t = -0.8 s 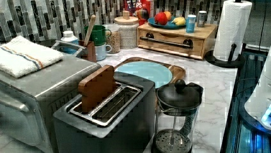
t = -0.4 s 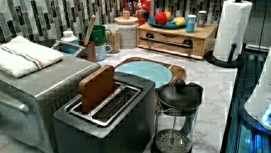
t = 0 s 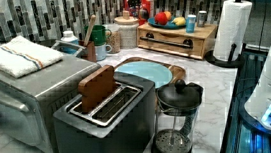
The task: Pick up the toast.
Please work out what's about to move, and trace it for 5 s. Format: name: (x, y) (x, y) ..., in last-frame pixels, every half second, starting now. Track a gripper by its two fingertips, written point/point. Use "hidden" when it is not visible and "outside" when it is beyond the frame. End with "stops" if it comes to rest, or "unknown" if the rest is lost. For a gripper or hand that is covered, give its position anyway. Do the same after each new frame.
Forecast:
brown toast slice: (98, 93) (98, 93) (98, 93) (98, 93) (98, 93) (98, 93) (98, 93) (98, 93) (101, 93) (98, 91) (93, 78)
gripper with blue fingers: (134, 19)/(136, 19) (135, 25)/(137, 25) (118, 29)/(132, 29) (96, 32)/(124, 32) (86, 39)/(117, 39) (80, 45)/(110, 47) (74, 52)/(102, 56) (86, 75)/(113, 77) (102, 83)/(113, 87) (101, 80)/(109, 84) (97, 68)/(102, 71)

